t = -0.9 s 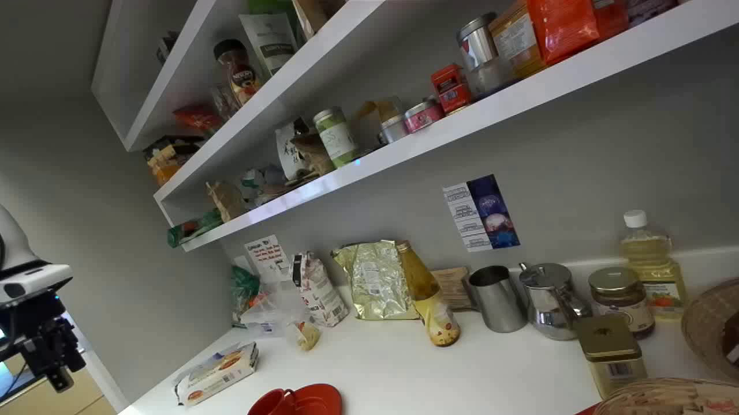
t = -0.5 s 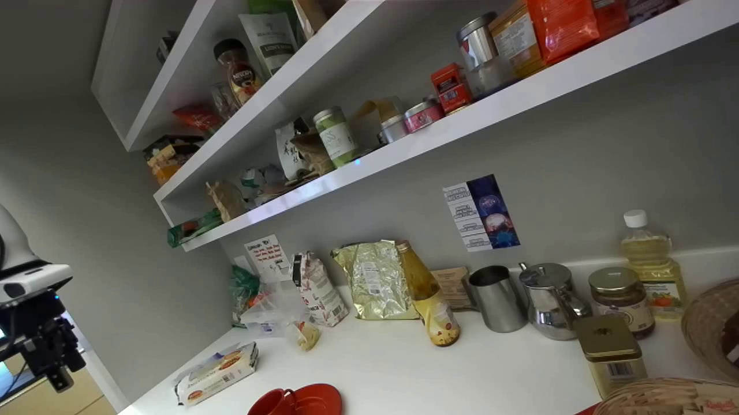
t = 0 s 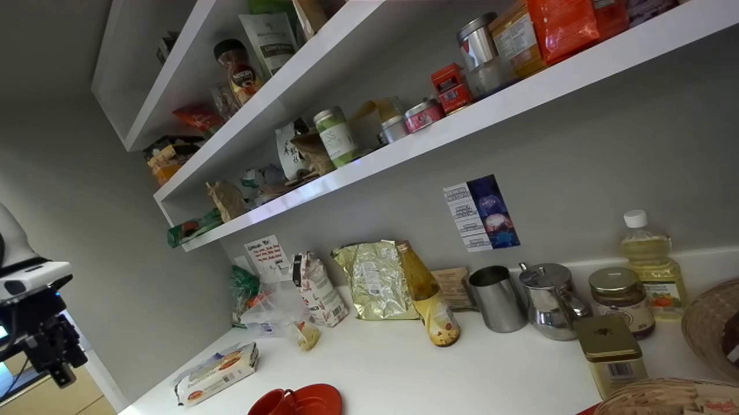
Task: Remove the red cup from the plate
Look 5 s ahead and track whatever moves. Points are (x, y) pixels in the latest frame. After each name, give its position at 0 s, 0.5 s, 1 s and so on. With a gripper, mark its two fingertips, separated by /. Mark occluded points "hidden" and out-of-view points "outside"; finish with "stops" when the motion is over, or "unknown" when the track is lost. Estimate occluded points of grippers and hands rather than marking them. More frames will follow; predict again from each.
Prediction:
gripper: (70, 383)/(83, 365) (121, 357)/(130, 336) (178, 378)/(187, 353) (203, 382)/(211, 358) (212, 406)/(221, 380) outside/(225, 396) outside/(233, 402) outside/(246, 399) outside/(268, 396) outside/(271, 410) outside

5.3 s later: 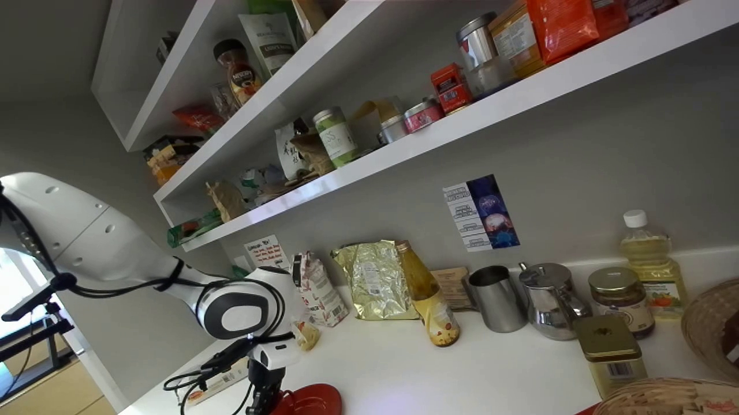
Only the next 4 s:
red cup: (273, 410) (269, 407) (245, 392) (230, 385) (230, 388) (229, 390) (233, 396) (236, 401) (237, 402)
gripper: outside outside (243, 408)/(244, 406) (222, 389)/(222, 388) (220, 394)/(221, 392) (225, 402)/(226, 401) (231, 410)/(232, 408) outside/(236, 414) outside

